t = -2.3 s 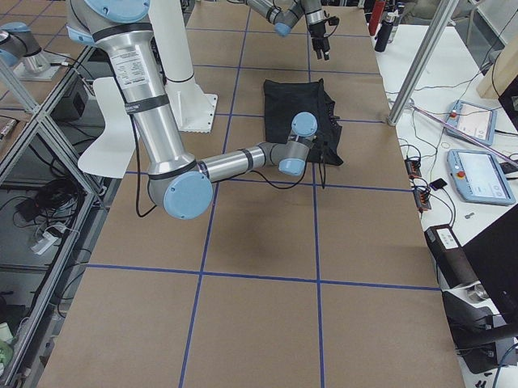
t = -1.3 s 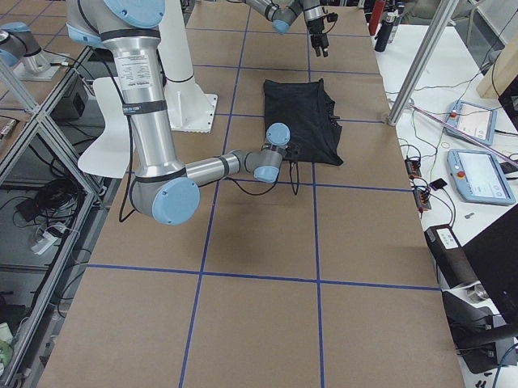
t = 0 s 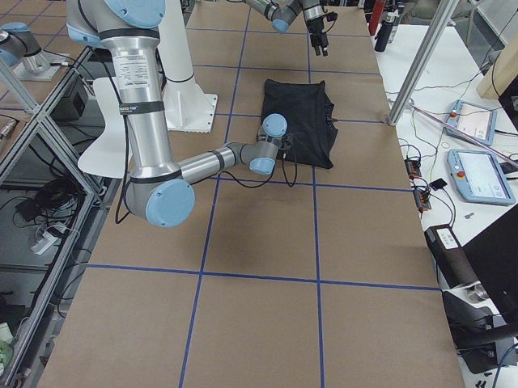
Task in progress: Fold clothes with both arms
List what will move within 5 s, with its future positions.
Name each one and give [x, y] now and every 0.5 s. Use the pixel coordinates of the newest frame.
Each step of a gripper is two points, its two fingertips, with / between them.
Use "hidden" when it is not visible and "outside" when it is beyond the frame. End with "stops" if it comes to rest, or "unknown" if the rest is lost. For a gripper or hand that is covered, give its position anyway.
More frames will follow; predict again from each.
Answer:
black garment: [297, 123] [282, 122] [267, 122] [254, 121] [254, 121] [254, 121] [254, 121] [254, 121] [255, 121] [262, 118] [269, 116]
robot's left gripper: [318, 56]/[325, 56] [317, 53]/[324, 53] [315, 53]/[322, 54] [300, 59]/[306, 60] [281, 72]/[286, 75] [275, 75]/[281, 78] [273, 78]/[278, 82] [272, 80]/[276, 84] [273, 83]/[276, 86] [275, 84]/[275, 84] [288, 77]/[288, 77]
robot's right gripper: [259, 143]/[259, 144] [218, 112]/[218, 113] [207, 90]/[203, 100] [237, 91]/[230, 110] [262, 94]/[255, 114] [266, 92]/[258, 112] stops

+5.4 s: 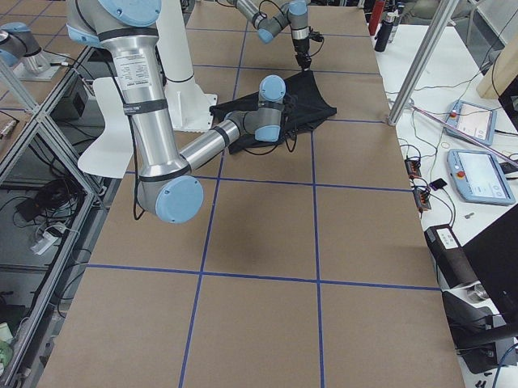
black garment: [274, 114] [287, 112] [294, 113] stops
robot's left gripper: [304, 75]/[305, 76] [327, 82]/[327, 82] [342, 85]/[342, 85] [345, 79]/[350, 80] [337, 64]/[345, 64] [324, 52]/[330, 54] [319, 49]/[324, 51] stops
robot's right gripper: [270, 93]/[262, 113] [275, 93]/[267, 113] [279, 93]/[271, 113] [280, 94]/[274, 115] [280, 101]/[279, 122] [277, 111]/[279, 130] [265, 115]/[268, 130] [255, 118]/[259, 131] [250, 123]/[254, 135] stops

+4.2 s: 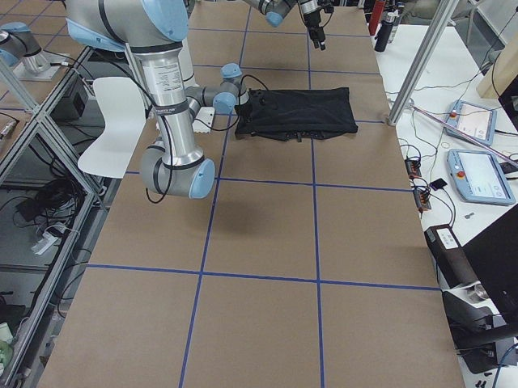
robot's right gripper: [249, 124]/[254, 135] [248, 125]/[253, 136] [249, 126]/[254, 137] [249, 127]/[254, 138] [250, 127]/[256, 138] [254, 132]/[260, 143] [257, 137]/[263, 148] [257, 124]/[263, 136] [251, 119]/[257, 131] [250, 123]/[256, 134] [250, 125]/[256, 136]

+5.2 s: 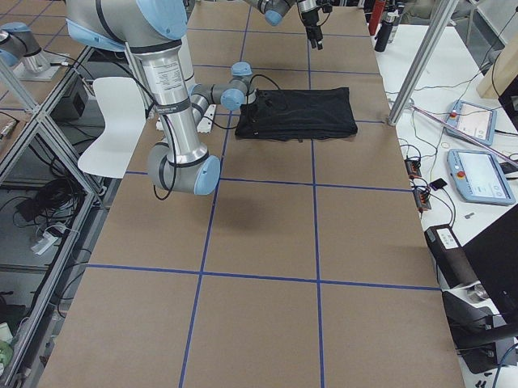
robot's right gripper: [250, 125]/[256, 136] [250, 126]/[256, 137] [251, 127]/[257, 138] [255, 128]/[260, 139] [258, 130]/[264, 141] [259, 130]/[264, 141] [260, 128]/[265, 139] [262, 129]/[268, 140] [265, 135]/[271, 146] [269, 136]/[274, 147] [277, 120]/[283, 132]

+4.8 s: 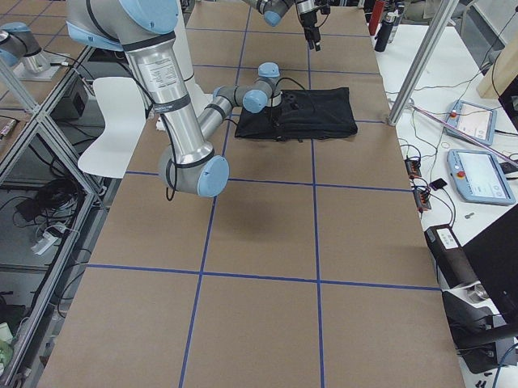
robot's left gripper: [312, 50]/[318, 51] [312, 50]/[318, 51] [312, 50]/[318, 51] [312, 50]/[317, 51] [311, 50]/[317, 52] [311, 50]/[317, 52] [311, 50]/[317, 51] [311, 49]/[317, 50] [311, 48]/[317, 49] [311, 44]/[315, 44] [310, 42]/[314, 41]
robot's right gripper: [273, 128]/[278, 140] [284, 116]/[290, 128] [289, 119]/[295, 130] [289, 122]/[294, 133] [288, 126]/[294, 137] [289, 129]/[295, 140] [298, 141]/[305, 152] [309, 130]/[316, 143] [318, 120]/[326, 132] [320, 126]/[327, 138] [317, 125]/[324, 136]

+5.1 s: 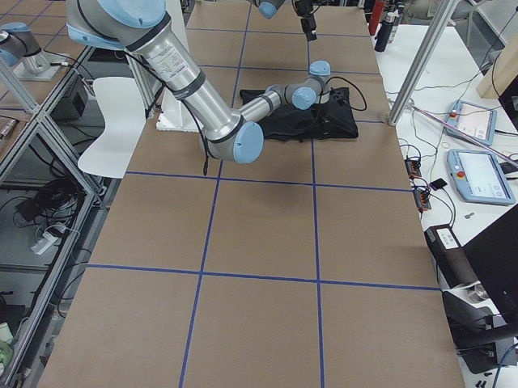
robot's left gripper: [310, 41]/[314, 40] [308, 37]/[311, 35] [307, 36]/[311, 34] [307, 36]/[311, 34] [307, 36]/[310, 34] [297, 37]/[301, 33] [272, 60]/[278, 57] [251, 77]/[257, 75] [248, 84]/[255, 85] [243, 89]/[249, 91] [239, 91]/[244, 94]
robot's right gripper: [316, 124]/[324, 136] [311, 127]/[318, 138] [310, 129]/[317, 140] [314, 134]/[321, 146] [319, 130]/[326, 143] [313, 113]/[317, 129] [295, 105]/[296, 122] [279, 100]/[278, 118] [274, 102]/[271, 120] stops

